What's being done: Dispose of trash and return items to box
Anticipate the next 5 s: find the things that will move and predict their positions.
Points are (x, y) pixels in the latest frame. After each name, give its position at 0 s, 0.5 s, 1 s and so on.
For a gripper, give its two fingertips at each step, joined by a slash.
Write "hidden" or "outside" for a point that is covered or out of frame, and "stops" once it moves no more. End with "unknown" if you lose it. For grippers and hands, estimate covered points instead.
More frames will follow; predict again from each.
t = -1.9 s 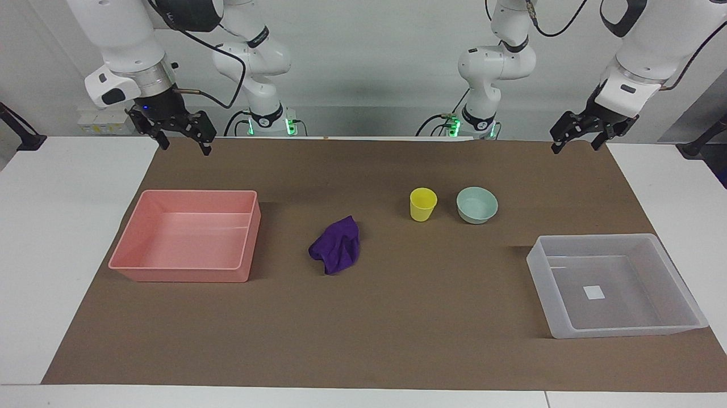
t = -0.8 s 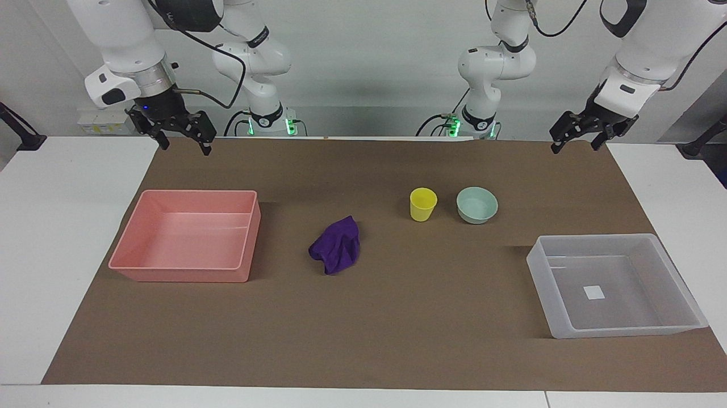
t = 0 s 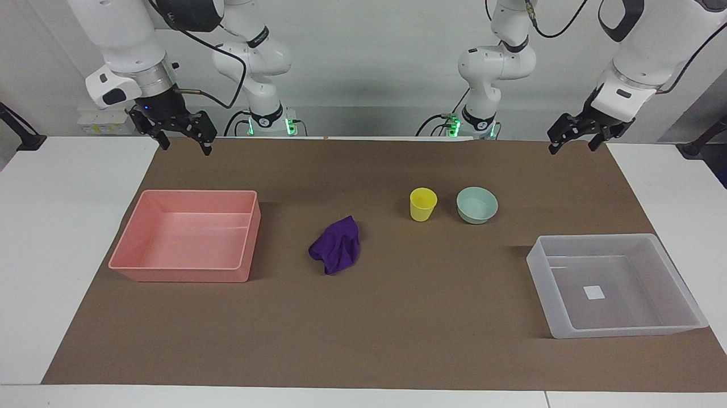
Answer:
purple cloth: (335, 245) (335, 245) (335, 245) (335, 245) (335, 245) (336, 245) (317, 233) (252, 220) (201, 222) (191, 233) (199, 238)
pale green bowl: (477, 205) (477, 205) (477, 205) (477, 205) (477, 203) (504, 191) (570, 205) (616, 255) (617, 286) (604, 290) (603, 289)
robot's left gripper: (554, 151)/(591, 148) (526, 159)/(561, 157) (496, 195)/(527, 194) (483, 203)/(505, 203) (493, 204)/(494, 204) (514, 190)/(515, 190) (585, 194)/(586, 193) (648, 256)/(649, 256) (626, 277)/(626, 277) (615, 282)/(630, 277) (614, 263)/(645, 256)
robot's right gripper: (168, 147)/(207, 152) (179, 156)/(218, 160) (250, 202)/(287, 206) (310, 244)/(344, 246) (317, 251)/(348, 252) (330, 249)/(337, 249) (315, 232)/(317, 232) (252, 215)/(254, 215) (186, 219)/(189, 219) (186, 232)/(188, 232) (182, 235)/(202, 236)

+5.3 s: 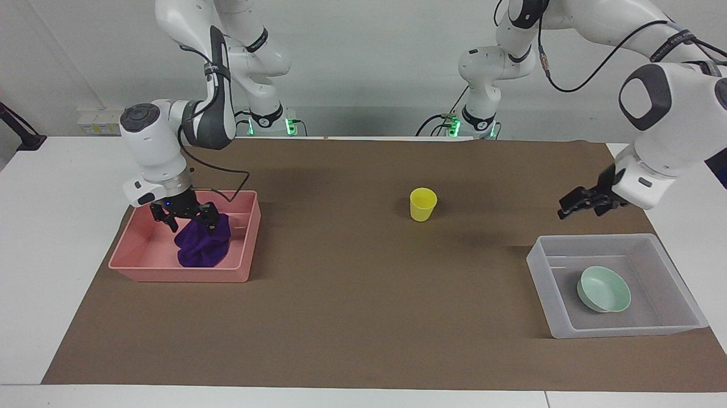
yellow cup: (423, 204) (423, 204) (423, 204) (424, 204) (434, 202) (482, 197) (584, 220) (629, 256) (618, 278) (609, 282) (609, 282)
robot's left gripper: (563, 216)/(597, 213) (483, 195)/(515, 196) (429, 201)/(458, 204) (428, 207)/(446, 208) (436, 206)/(437, 206) (494, 197)/(495, 197) (608, 210)/(609, 210) (645, 265)/(646, 265) (627, 275)/(628, 274) (611, 280)/(631, 274) (622, 253)/(653, 246)
robot's right gripper: (177, 230)/(211, 233) (183, 206)/(219, 210) (161, 161)/(200, 165) (153, 138)/(193, 144) (155, 140)/(195, 144) stops

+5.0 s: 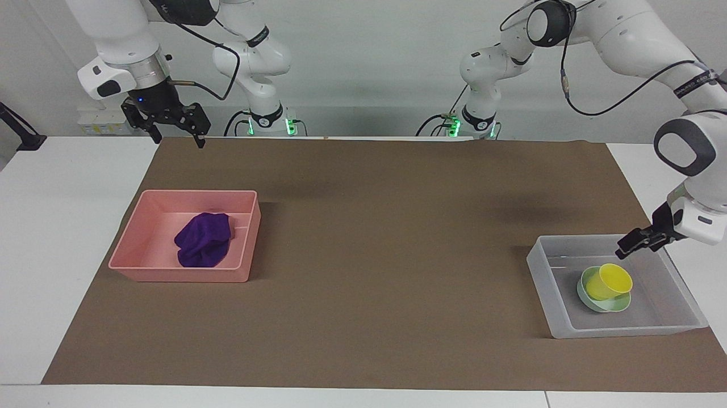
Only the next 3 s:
robot's left gripper: (622, 257)/(652, 250) (602, 191)/(637, 187) (571, 176)/(609, 173) (555, 172)/(592, 170) (560, 161)/(597, 159) stops

